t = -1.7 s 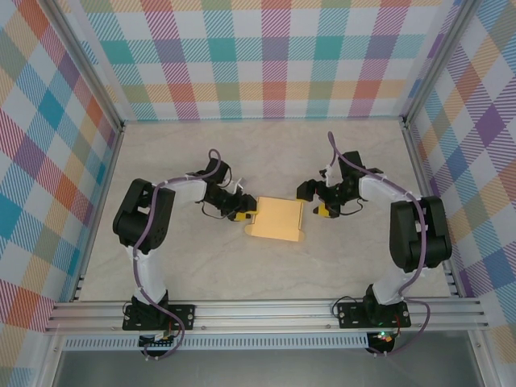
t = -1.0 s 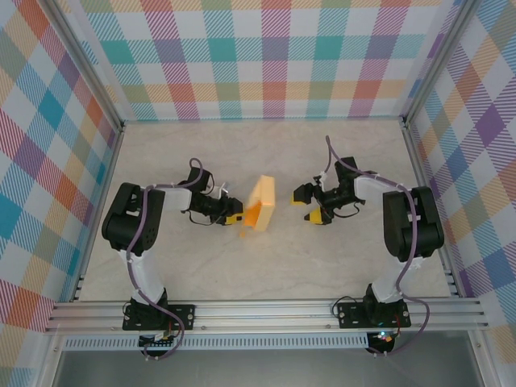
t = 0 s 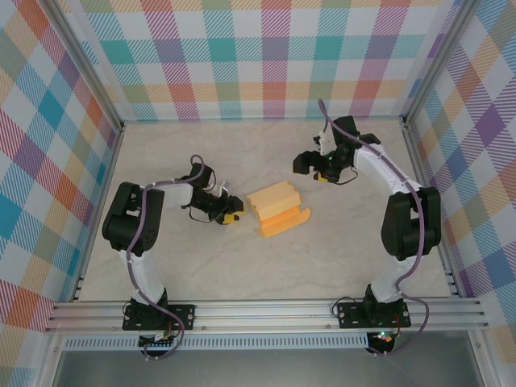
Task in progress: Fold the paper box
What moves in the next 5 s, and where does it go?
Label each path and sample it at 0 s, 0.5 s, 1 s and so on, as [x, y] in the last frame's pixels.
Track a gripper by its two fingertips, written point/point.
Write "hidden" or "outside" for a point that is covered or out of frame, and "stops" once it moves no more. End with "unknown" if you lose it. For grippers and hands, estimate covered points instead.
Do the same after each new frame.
yellow-orange paper box: [277, 208] [277, 208] [282, 211] [284, 212] [284, 213] [284, 212] [279, 211] [274, 213] [268, 220] [262, 227] [262, 225]
robot's left gripper: [238, 218]/[245, 213] [233, 199]/[243, 194] [245, 206]/[257, 206] [249, 210]/[261, 212] [250, 211]/[261, 212] [250, 211]/[262, 213] [241, 198]/[259, 196] [238, 172]/[254, 182] [248, 174]/[253, 191] [258, 187]/[258, 206] [260, 195]/[255, 213]
robot's right gripper: [294, 172]/[313, 178] [289, 192]/[305, 198] [297, 197]/[311, 206] [310, 209]/[318, 216] [308, 210]/[315, 215] [308, 211]/[310, 213] [304, 202]/[305, 202] [299, 200]/[300, 200] [290, 196]/[290, 196] [282, 199]/[282, 199] [280, 198]/[280, 198]

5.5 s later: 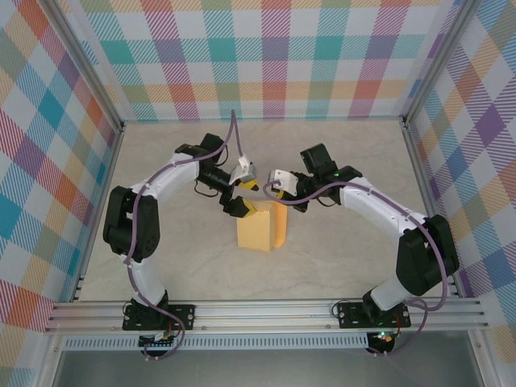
yellow-orange paper box: [261, 225] [260, 213] [260, 213] [266, 208] [273, 203] [279, 202] [284, 202] [286, 203] [288, 204] [290, 203] [292, 208]
robot's left gripper: [258, 190]/[255, 212] [258, 198]/[257, 217] [259, 201]/[258, 213] [263, 196]/[262, 208] [268, 188]/[268, 200] [274, 186]/[274, 200] [256, 192]/[259, 208] [236, 192]/[247, 205] [237, 189]/[248, 202] [252, 194]/[259, 208] [267, 200]/[272, 215]
robot's right gripper: [277, 198]/[277, 198] [273, 195]/[273, 195] [272, 199]/[273, 189] [293, 194]/[300, 179] [280, 210]/[287, 189] [276, 202]/[278, 193] [282, 204]/[283, 193] [286, 212]/[286, 199] [282, 211]/[283, 194] [284, 209]/[284, 197] [283, 216]/[282, 205]

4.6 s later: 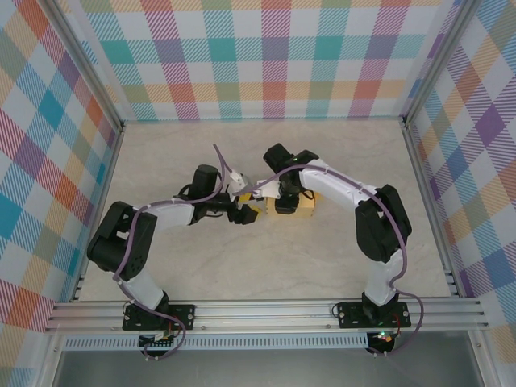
yellow-orange paper box: [290, 203] [292, 210] [298, 219] [298, 215] [298, 212] [296, 209] [292, 208] [290, 208] [288, 208] [286, 206] [285, 204]
robot's left gripper: [256, 198]/[262, 212] [269, 201]/[273, 215] [278, 205]/[281, 223] [280, 210]/[282, 223] [279, 211]/[282, 222] [279, 209]/[281, 221] [275, 207]/[278, 218] [275, 209]/[277, 220] [274, 208]/[277, 219] [271, 206]/[275, 219] [269, 202]/[273, 214]
robot's right gripper: [282, 209]/[282, 198] [284, 216]/[283, 205] [289, 223]/[288, 211] [284, 220]/[284, 204] [303, 206]/[311, 189] [328, 188]/[335, 188] [317, 197]/[325, 196] [310, 191]/[317, 189] [309, 193]/[313, 191] [307, 192]/[308, 192] [309, 195]/[310, 195]

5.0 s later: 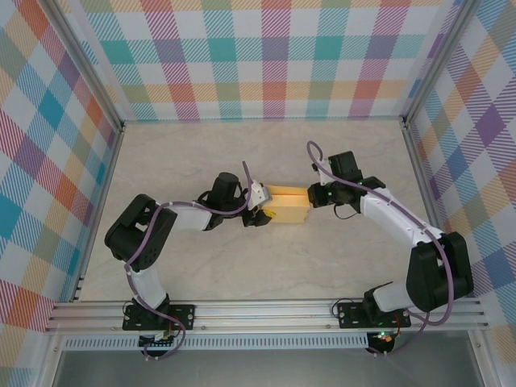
yellow-orange paper box: [285, 204] [284, 203] [282, 201] [279, 200] [279, 194] [280, 184] [282, 186] [283, 189] [284, 191] [285, 192] [280, 192]
robot's left gripper: [269, 202]/[273, 214] [269, 200]/[273, 213] [265, 197]/[273, 210] [260, 195]/[270, 207] [256, 186]/[270, 198] [252, 179]/[267, 190] [255, 171]/[270, 182] [256, 173]/[271, 182] [251, 174]/[266, 181] [253, 171]/[268, 176] [258, 177]/[270, 180]
robot's right gripper: [309, 195]/[310, 195] [308, 193]/[309, 193] [306, 192]/[307, 192] [304, 190]/[305, 190] [306, 189]/[307, 189] [306, 192]/[307, 192] [303, 195]/[308, 195] [298, 192]/[313, 188] [300, 162]/[325, 159] [291, 175]/[312, 182] [273, 181]/[289, 187]

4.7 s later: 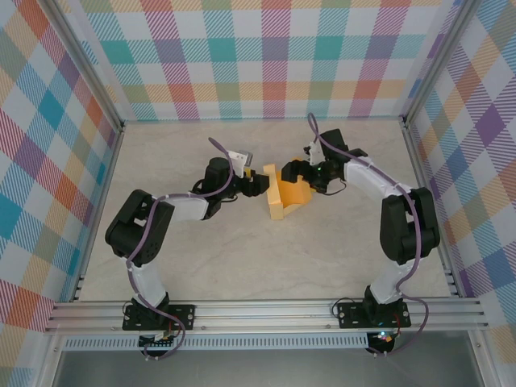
yellow-orange paper box: [285, 192] [276, 193] [268, 193] [263, 193] stops
robot's left gripper: [254, 172]/[269, 177] [259, 177]/[269, 179] [261, 176]/[269, 175] [256, 181]/[266, 178] [250, 175]/[259, 171] [252, 173]/[257, 170] [253, 176]/[258, 172] [255, 181]/[259, 175] [251, 184]/[258, 178] [245, 180]/[253, 175] [233, 181]/[240, 176]
robot's right gripper: [282, 180]/[302, 187] [272, 179]/[286, 185] [264, 176]/[276, 183] [265, 178]/[279, 186] [266, 182]/[281, 191] [263, 180]/[280, 189] [260, 176]/[275, 185] stops

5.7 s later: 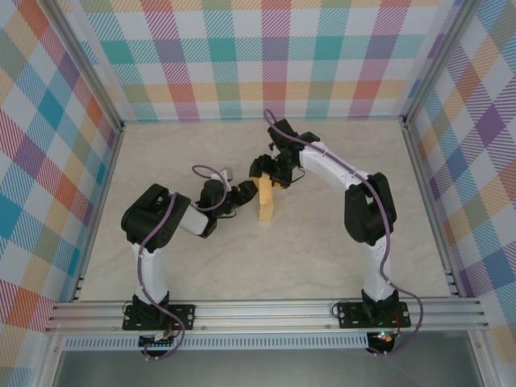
robot's left gripper: [249, 190]/[257, 185] [248, 190]/[257, 185] [216, 172]/[235, 163] [205, 193]/[220, 180] [207, 206]/[223, 194] [208, 204]/[223, 190] [211, 199]/[225, 186] [225, 203]/[239, 193] [227, 202]/[241, 193] [227, 199]/[241, 190] [223, 198]/[238, 189]
robot's right gripper: [253, 178]/[271, 185] [259, 184]/[271, 186] [257, 189]/[265, 185] [254, 205]/[255, 196] [252, 204]/[251, 195] [252, 202]/[251, 193] [258, 205]/[257, 197] [259, 203]/[260, 194] [260, 201]/[261, 193] stops

